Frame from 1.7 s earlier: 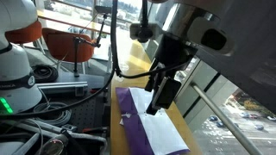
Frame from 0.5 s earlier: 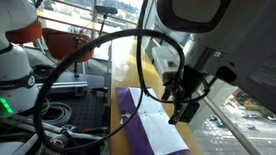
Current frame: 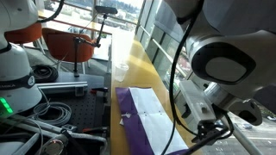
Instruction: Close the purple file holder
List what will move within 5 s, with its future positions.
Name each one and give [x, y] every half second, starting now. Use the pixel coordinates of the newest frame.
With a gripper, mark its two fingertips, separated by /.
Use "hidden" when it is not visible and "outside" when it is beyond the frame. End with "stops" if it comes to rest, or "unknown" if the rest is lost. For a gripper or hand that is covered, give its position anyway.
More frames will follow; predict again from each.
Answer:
purple file folder: [147, 121] [147, 121] [147, 121] [147, 121] [147, 121] [147, 120] [146, 118] [148, 125] [149, 133] [150, 141] [154, 145]
gripper: [194, 141]/[184, 119] [194, 147]/[187, 123] outside/[181, 132] outside/[179, 135] outside/[179, 135] [180, 153]/[177, 135] [178, 146]/[177, 139] [179, 142]/[179, 142] [190, 153]/[190, 153] outside outside

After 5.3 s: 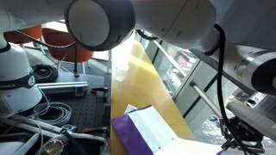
purple file folder: [160, 144] [173, 149] [163, 141] [153, 132] [142, 123] [144, 132] [149, 131] [156, 133] [159, 135] [158, 137] [158, 137]
gripper: [224, 149]/[224, 149] [231, 129]/[230, 129] [206, 112]/[206, 112] [177, 96]/[177, 96] [162, 94]/[162, 94] [160, 103]/[160, 103] [169, 99]/[169, 99] [171, 104]/[171, 104] [175, 102]/[167, 98] [176, 95]/[165, 85] [181, 93]/[172, 80]

